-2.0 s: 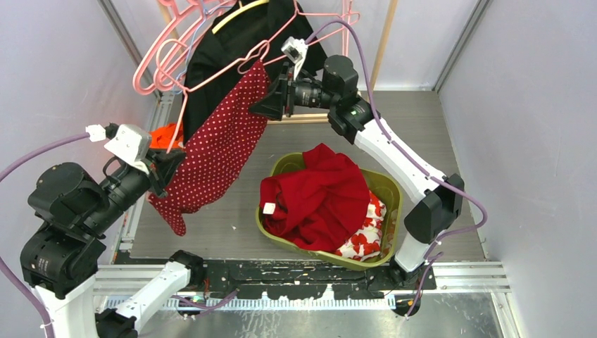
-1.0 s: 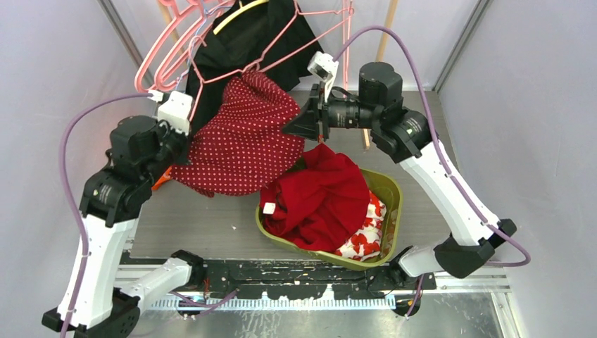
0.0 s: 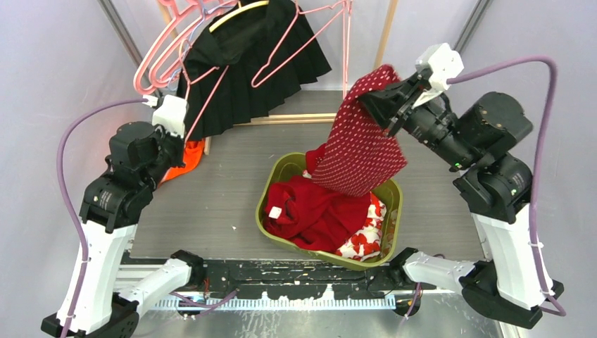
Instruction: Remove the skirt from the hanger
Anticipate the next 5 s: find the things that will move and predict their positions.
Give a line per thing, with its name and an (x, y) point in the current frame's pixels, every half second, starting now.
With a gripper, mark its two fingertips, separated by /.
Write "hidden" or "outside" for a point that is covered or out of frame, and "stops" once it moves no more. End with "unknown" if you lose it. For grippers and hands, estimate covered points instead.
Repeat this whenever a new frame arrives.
red polka-dot skirt: (360, 142) (320, 185) (319, 207) stops
pink wire hanger: (194, 105) (197, 104) (202, 99) (223, 78) (246, 48) (256, 46) (265, 44) (272, 41) stops
robot's left gripper: (180, 137)/(181, 138) (181, 136)/(182, 137) (186, 133)/(187, 134) (205, 113)/(206, 113) (236, 74)/(237, 75) (250, 73)/(251, 74) (250, 66)/(251, 66) (261, 61)/(262, 61) (267, 63)/(268, 64) (271, 60)/(272, 60) (270, 52)/(271, 52)
robot's right gripper: (354, 88)/(354, 88) (325, 175)/(325, 175) (334, 200)/(337, 199) (353, 163)/(377, 155) (338, 128)/(363, 121) (341, 119)/(367, 111) (337, 118)/(363, 110) (338, 117)/(363, 109) (338, 114)/(364, 105) (336, 115)/(361, 106) (334, 115)/(359, 106)

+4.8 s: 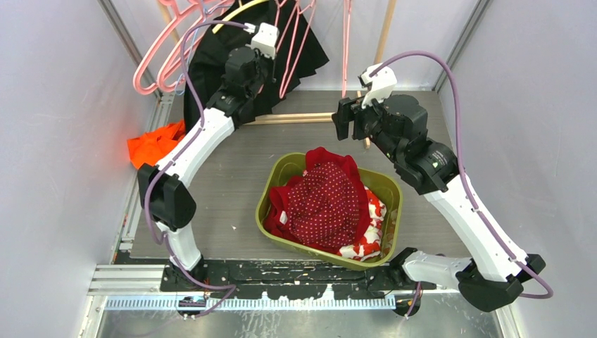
black pleated skirt: (244, 62) (246, 62) (246, 62) (246, 63) (248, 63) (246, 63) (245, 65) (248, 64) (258, 62) stops
robot's left gripper: (270, 56)/(271, 56) (274, 57)/(275, 57) (269, 64)/(289, 72) (254, 53)/(281, 65) (230, 47)/(261, 60) (190, 24)/(225, 37) (211, 30)/(239, 39) (218, 28)/(242, 37) (229, 39)/(241, 43) (234, 40)/(237, 41) (233, 38)/(236, 39)
robot's right gripper: (334, 115)/(359, 106) (332, 115)/(357, 107) (332, 116)/(357, 107) (330, 118)/(355, 110) (326, 120)/(350, 112) stops

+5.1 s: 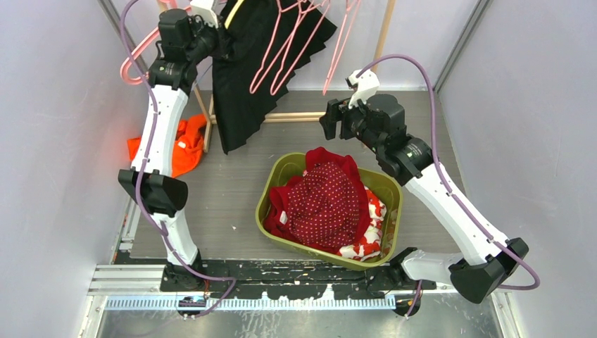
black pleated skirt: (261, 63) (254, 67) (241, 93) (226, 124) (225, 146) (228, 166) (244, 169) (268, 162) (275, 166) (276, 173) (280, 177)
wooden hanger with metal hook: (236, 9) (229, 11) (230, 41) (210, 76) (205, 110) (205, 143) (212, 144) (224, 128) (233, 120) (248, 118) (261, 117)
robot's left gripper: (230, 36)/(234, 37) (222, 37)/(226, 38) (216, 72)/(219, 73) (191, 105)/(195, 107) (178, 153)/(182, 155) (175, 177)/(179, 179) (203, 188)/(206, 191) (211, 157)/(214, 159) (211, 153)/(214, 156) (218, 152)/(221, 154) (238, 139)/(240, 142)
robot's right gripper: (322, 119)/(345, 112) (320, 120)/(343, 113) (322, 122)/(344, 114) (324, 120)/(347, 110) (319, 118)/(340, 108) (313, 124)/(333, 113) (317, 122)/(340, 108) (337, 110)/(363, 93) (363, 87)/(394, 73) (361, 65)/(390, 56) (301, 104)/(320, 97)

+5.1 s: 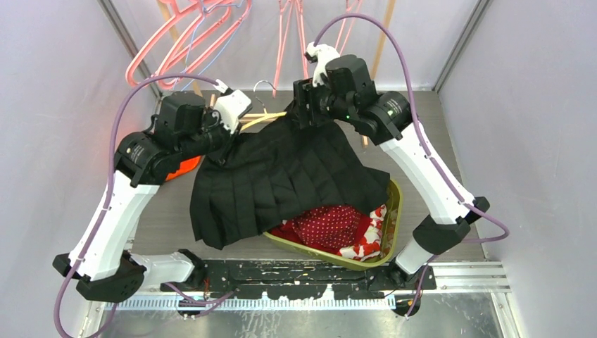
black pleated skirt: (282, 177) (285, 179) (285, 175) (280, 166) (280, 158) (284, 151) (285, 148) (290, 143) (317, 140) (345, 139) (349, 147)
wooden hanger with metal hook: (265, 117) (274, 119) (274, 116) (264, 107) (263, 102) (268, 99) (268, 98) (276, 92) (306, 95) (336, 101) (338, 113)
robot's left gripper: (236, 140)/(239, 143) (243, 141)/(246, 143) (245, 136)/(247, 139) (234, 133)/(237, 136) (217, 126)/(220, 129) (231, 128)/(234, 131) (233, 130)/(236, 133) (243, 123)/(246, 126) (264, 114)/(268, 119) (256, 126)/(258, 129) (279, 102)/(283, 106)
robot's right gripper: (290, 116)/(309, 109) (293, 105)/(314, 98) (294, 116)/(307, 112) (312, 112)/(312, 112) (314, 107)/(314, 107) (323, 87)/(323, 87) (325, 79)/(325, 79) (332, 74)/(332, 74) (356, 60)/(356, 60) (384, 60)/(384, 60) (370, 72)/(370, 72)

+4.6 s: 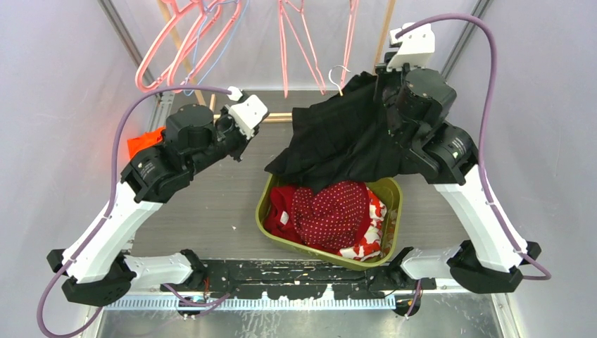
black pleated skirt: (351, 138) (349, 151) (347, 163) (346, 168) (345, 173) (345, 175) (345, 177) (344, 177) (338, 172) (321, 171) (313, 172)
wooden hanger with metal hook: (343, 101) (336, 118) (328, 135) (329, 143) (330, 151) (330, 157) (331, 165) (329, 170) (323, 165) (300, 158) (291, 164)
robot's left gripper: (256, 127)/(258, 130) (282, 95)/(286, 99) (288, 98)/(292, 102) (307, 129)/(310, 132) (315, 143)/(317, 146) (330, 151)/(333, 157) (333, 161)/(334, 169) (334, 167)/(335, 176) (332, 166)/(333, 167) (305, 158)/(305, 160) (287, 170)/(287, 172)
robot's right gripper: (388, 64)/(388, 64) (358, 78)/(358, 78) (342, 142)/(342, 142) (333, 162)/(333, 162) (334, 178)/(334, 178) (335, 184)/(335, 184) (336, 186)/(336, 186) (336, 186)/(336, 186) (334, 184)/(334, 184) (350, 150)/(350, 150) (355, 133)/(355, 133)

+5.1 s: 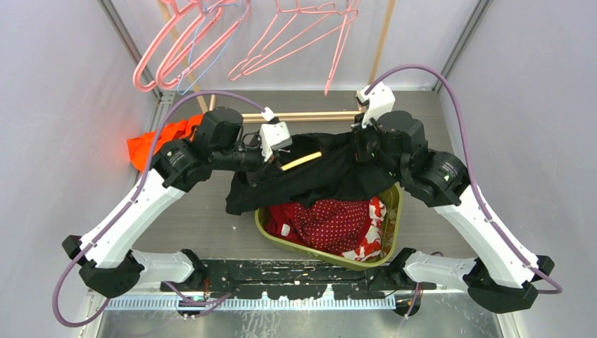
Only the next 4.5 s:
black pleated skirt: (312, 172) (297, 164) (287, 164) (283, 170) (277, 172) (278, 157) (275, 166) (260, 169) (257, 176) (254, 183)
wooden hanger with metal hook: (289, 165) (270, 157) (258, 156) (258, 160) (264, 155) (249, 142) (248, 152) (218, 164) (219, 169) (220, 173)
robot's left gripper: (283, 172)/(284, 174) (256, 165)/(257, 167) (243, 167)/(244, 168) (247, 167)/(248, 168) (253, 161)/(254, 162) (239, 149)/(240, 151) (240, 153)/(241, 155) (211, 172)/(212, 174) (213, 179)/(214, 181) (215, 178)/(216, 180)
robot's right gripper: (354, 132)/(354, 132) (354, 121)/(354, 121) (344, 112)/(347, 112) (358, 114)/(385, 106) (358, 110)/(383, 102) (333, 129)/(352, 118) (329, 128)/(346, 115) (326, 135)/(342, 120) (315, 149)/(327, 131) (311, 148)/(315, 141)

